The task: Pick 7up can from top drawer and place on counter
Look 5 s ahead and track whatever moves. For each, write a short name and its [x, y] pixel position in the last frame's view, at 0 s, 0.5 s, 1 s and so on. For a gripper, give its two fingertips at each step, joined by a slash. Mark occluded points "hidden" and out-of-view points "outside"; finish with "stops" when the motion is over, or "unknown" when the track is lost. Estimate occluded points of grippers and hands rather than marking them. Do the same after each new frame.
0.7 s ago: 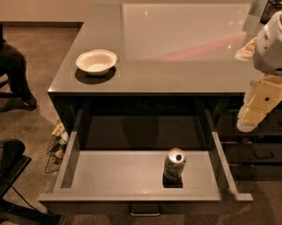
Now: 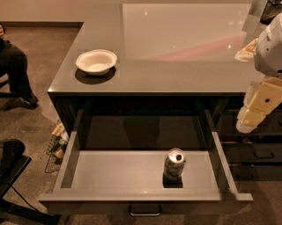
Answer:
silver-green 7up can: [175, 164] [175, 164] [175, 164] [175, 164] [175, 164] [175, 164] [175, 164] [175, 164] [172, 164] [169, 160] [171, 134]
robot gripper with tan fingers: [236, 57]/[242, 129] [232, 79]/[234, 142] [227, 92]/[226, 151] [220, 101]/[218, 159] [218, 104]/[216, 162] [204, 118]/[203, 170] [192, 128]/[191, 174] [181, 137]/[180, 176] [171, 144]/[170, 173] [164, 145]/[163, 166] [164, 119]/[163, 138]

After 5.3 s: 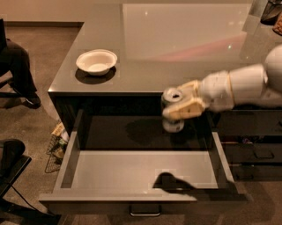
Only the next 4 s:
silver-green 7up can: [173, 110] [171, 67] [163, 51] [157, 44] [153, 39] [149, 38] [148, 40] stops
robot gripper with tan fingers: [166, 95]/[164, 113] [162, 54]/[161, 68] [153, 38]/[152, 49] [147, 31]/[145, 40] [144, 26]/[142, 33] [140, 26]/[139, 32] [140, 27]/[138, 34] [139, 28]/[137, 34] [138, 28]/[136, 35]

